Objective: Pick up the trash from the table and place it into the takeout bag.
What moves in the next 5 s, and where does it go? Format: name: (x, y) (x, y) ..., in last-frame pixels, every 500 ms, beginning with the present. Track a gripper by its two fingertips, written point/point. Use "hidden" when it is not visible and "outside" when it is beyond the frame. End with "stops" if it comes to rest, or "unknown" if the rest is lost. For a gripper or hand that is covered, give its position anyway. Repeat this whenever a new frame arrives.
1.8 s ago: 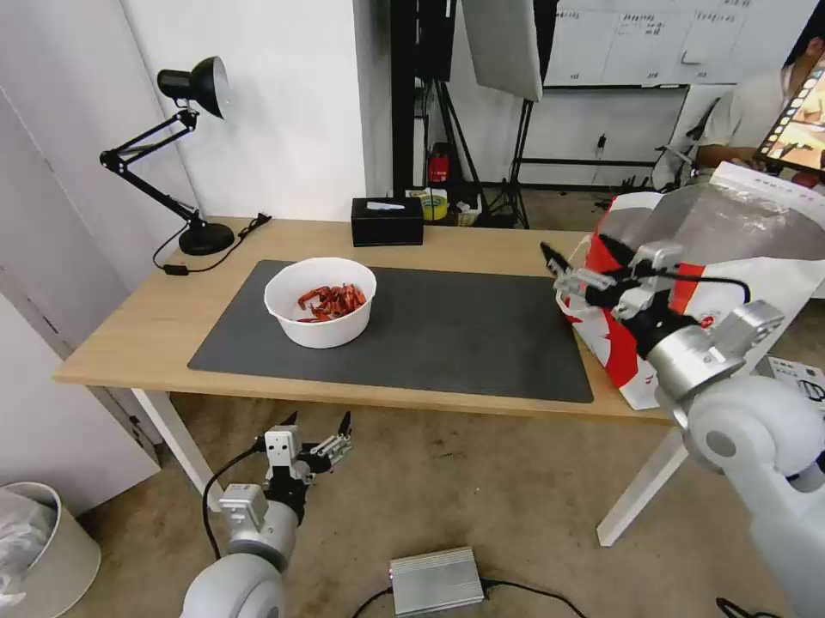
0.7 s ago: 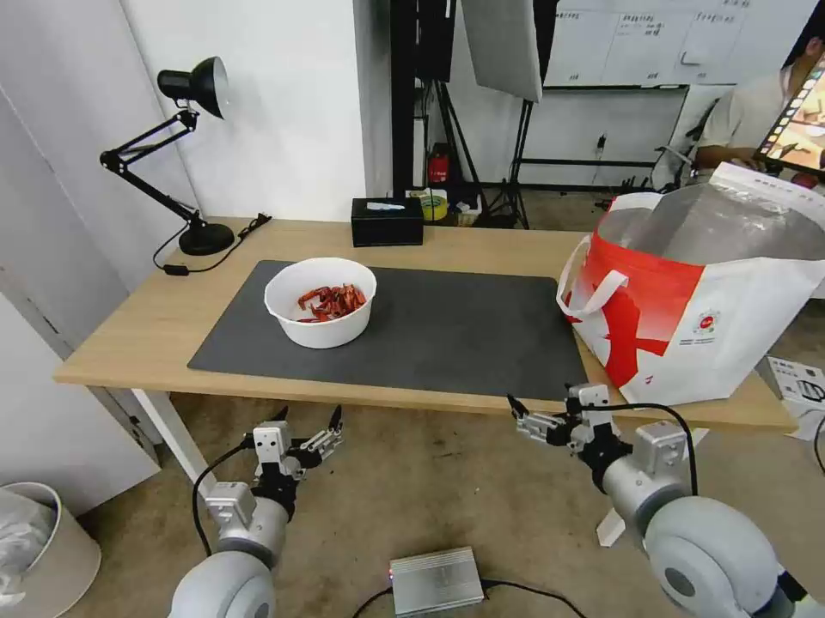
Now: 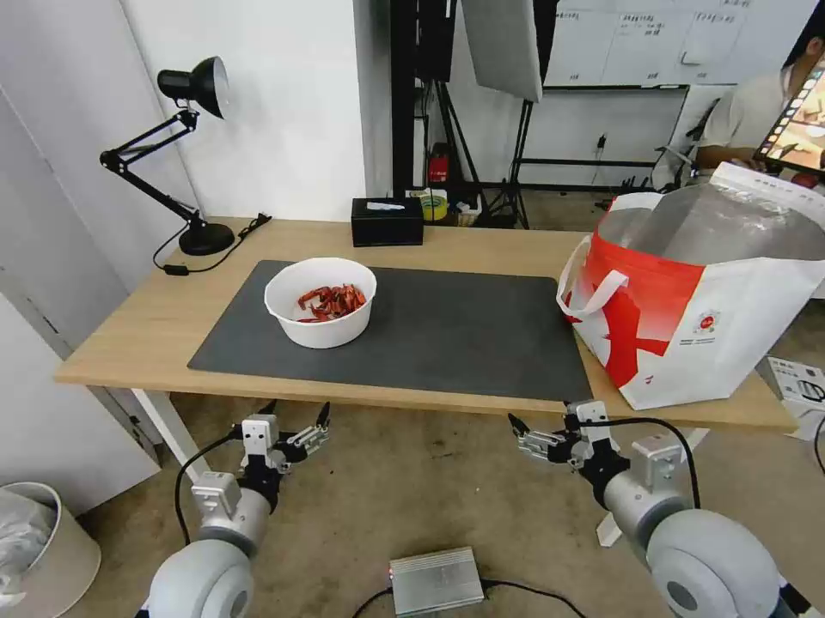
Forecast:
robot's left gripper: (274, 403)/(329, 404) (275, 402)/(330, 404) (275, 400)/(330, 401) (250, 363)/(303, 358) (238, 337)/(286, 322) (228, 324)/(275, 308) (243, 315)/(288, 299) (246, 314)/(291, 298) (249, 311)/(293, 297) (255, 310)/(298, 296) (264, 307)/(292, 298)

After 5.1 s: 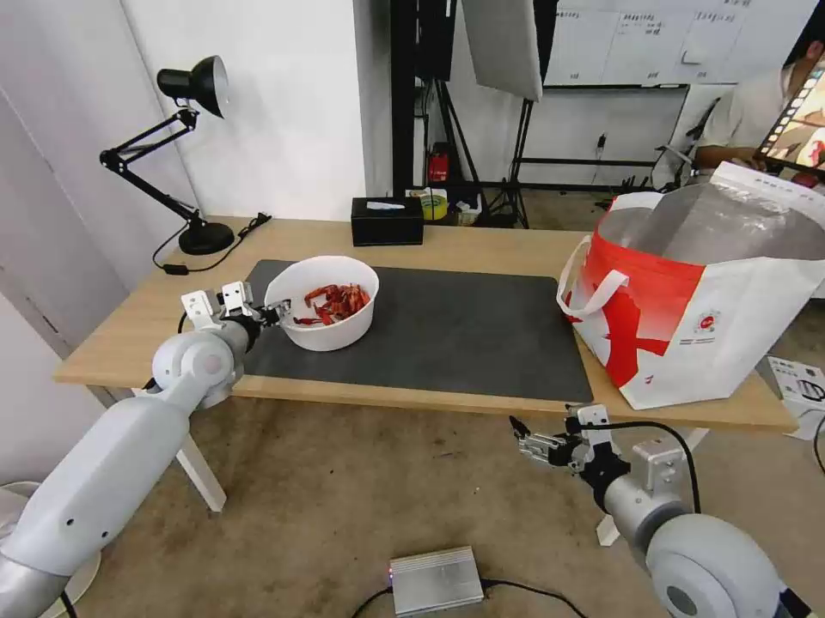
white plastic bowl with red shells: (322, 303) (324, 307) (324, 313) (324, 314) (324, 314) (324, 314) (324, 314) (331, 303) (350, 276) (369, 249) (411, 218)
robot's left gripper: (266, 307)/(289, 300) (276, 303)/(277, 303) (274, 304)/(279, 303) (262, 307)/(289, 299) (257, 312)/(293, 301) (271, 307)/(281, 304) (276, 306)/(276, 306) (275, 295)/(276, 295) (282, 273)/(282, 273) (307, 233)/(307, 233) (354, 194)/(354, 194)

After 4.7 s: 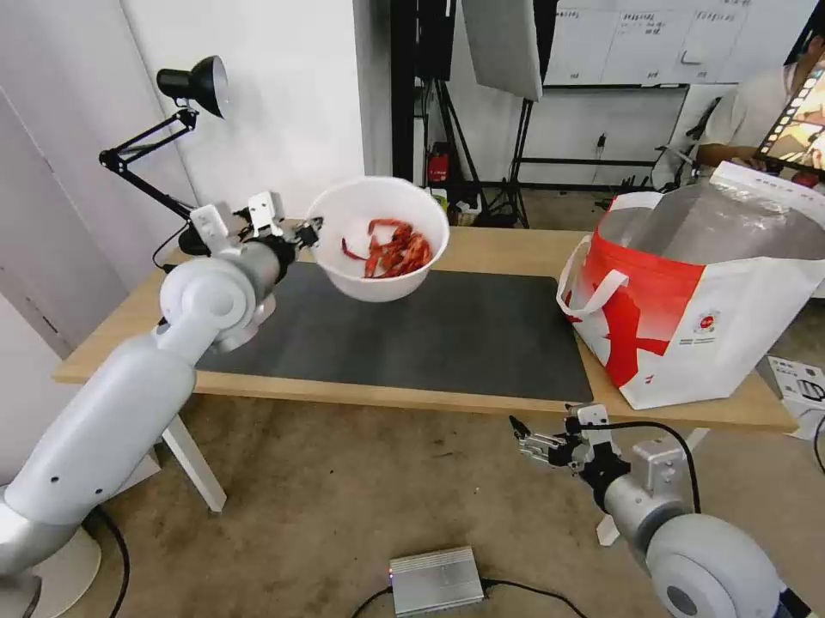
white plastic bowl with red shells: (376, 238) (434, 204) (496, 171) (558, 151) (593, 154) (613, 157) (639, 158) (634, 176) (654, 174) (650, 180) (653, 188)
robot's left gripper: (321, 217)/(321, 217) (380, 185)/(380, 184) (430, 129)/(430, 129) (501, 116)/(501, 116) (518, 117)/(518, 116) (546, 117)/(546, 117) (580, 122)/(580, 122) (577, 134)/(577, 134) (596, 127)/(597, 127) (595, 133)/(595, 133) (609, 139)/(609, 139)

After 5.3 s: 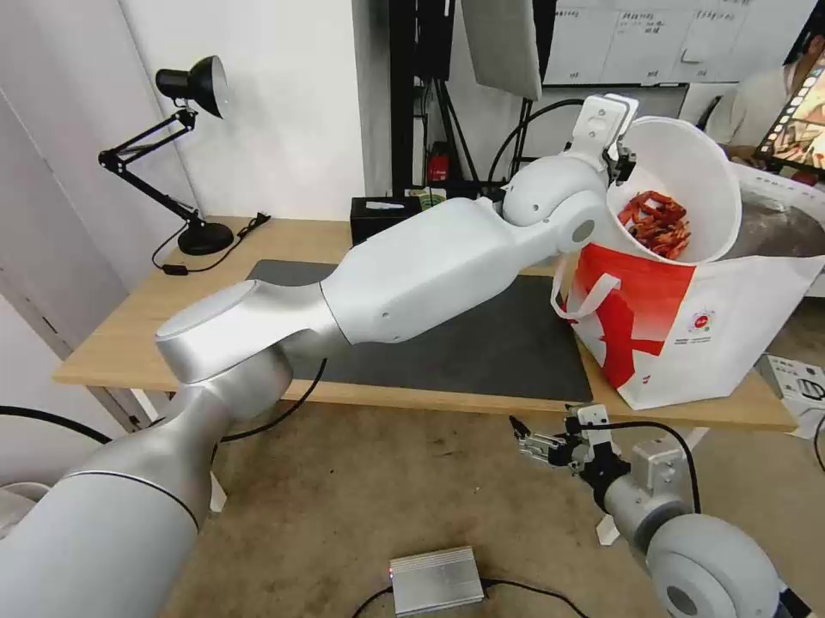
white plastic bowl with red shells: (663, 193) (650, 242) hidden hidden hidden hidden hidden hidden hidden hidden hidden
robot's left gripper: (616, 142)/(616, 142) (609, 139)/(634, 146) (590, 136)/(651, 153) (546, 145)/(613, 160) (459, 174)/(521, 183) (397, 224)/(453, 229) (335, 266)/(389, 269) (295, 303)/(349, 305) (272, 338)/(326, 337) (274, 355)/(327, 354) (269, 359)/(323, 361)

